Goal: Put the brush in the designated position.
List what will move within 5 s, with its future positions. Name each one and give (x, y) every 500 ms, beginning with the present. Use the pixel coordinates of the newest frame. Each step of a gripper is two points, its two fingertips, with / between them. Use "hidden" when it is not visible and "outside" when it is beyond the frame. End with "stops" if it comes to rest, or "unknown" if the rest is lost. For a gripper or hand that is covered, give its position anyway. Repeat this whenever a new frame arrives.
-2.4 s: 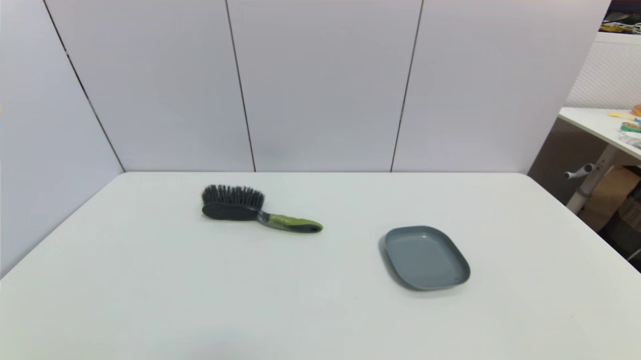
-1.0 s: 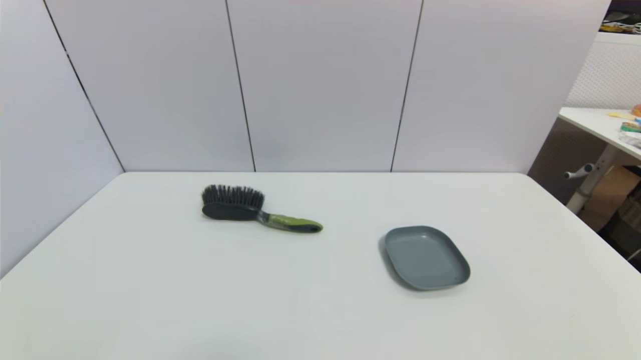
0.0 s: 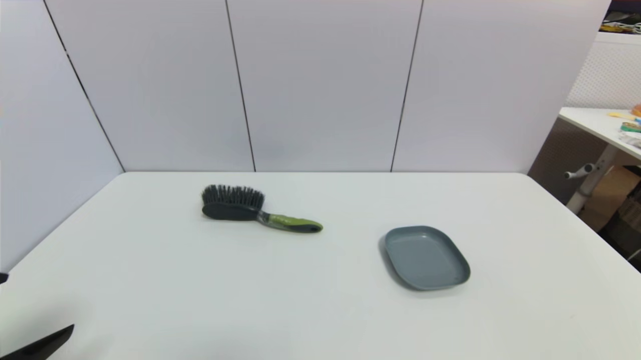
hand brush with green handle: (254, 210) (254, 210) (254, 210) (254, 210) (254, 210) (254, 210) (253, 212) (252, 212) (249, 219) (236, 226) (236, 219)
robot's left gripper: (3, 279)/(68, 328) (152, 181)/(174, 229) (227, 171)/(232, 214) (252, 192)/(249, 232) (262, 199)/(259, 237) (269, 212)/(266, 248) (269, 213)/(266, 249) (271, 213)/(268, 249) (270, 221)/(268, 239) (267, 225)/(267, 230) (264, 211)/(263, 217)

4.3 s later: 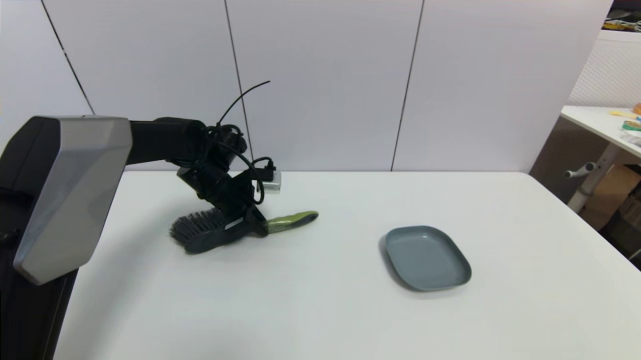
hand brush with green handle: (236, 229) (236, 222) (237, 214) (241, 208) (247, 203) (254, 200) (261, 197) (277, 192) (306, 194) (317, 215) (315, 237)
robot's left gripper: (268, 226)/(268, 232) (265, 216)/(265, 222) (263, 206)/(263, 212) (265, 199)/(264, 206) (267, 194)/(266, 201) (273, 192)/(273, 199) (276, 189)/(276, 197) (300, 177)/(302, 183) (328, 163)/(335, 167) (334, 178)/(342, 179) (328, 201)/(336, 202)

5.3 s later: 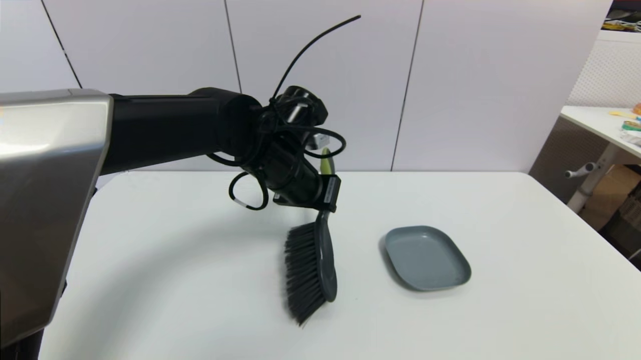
hand brush with green handle: (314, 247) (313, 243) (313, 240) (314, 249) (315, 255) (316, 260) (316, 261) (315, 263) (317, 264) (319, 264) (322, 265)
robot's left gripper: (328, 206)/(335, 207) (322, 200)/(330, 201) (316, 197)/(325, 197) (321, 204)/(329, 204) (326, 215)/(334, 215) (330, 217)/(337, 218) (329, 221)/(337, 221) (330, 224)/(337, 225) (331, 225)/(339, 226) (325, 224)/(345, 226) (314, 214)/(349, 216)

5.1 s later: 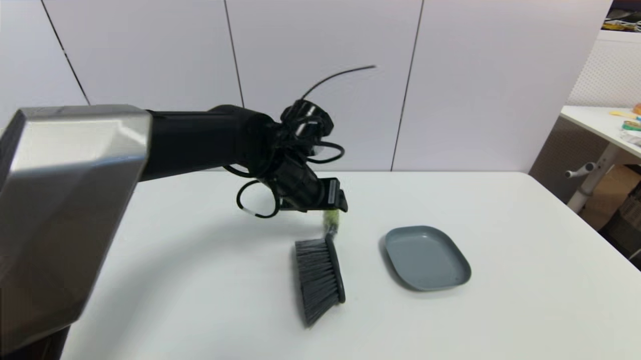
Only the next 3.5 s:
robot's left gripper: (311, 209)/(348, 211) (258, 146)/(302, 152) (152, 156)/(203, 172) (14, 184)/(86, 201) outside/(42, 306) outside outside outside

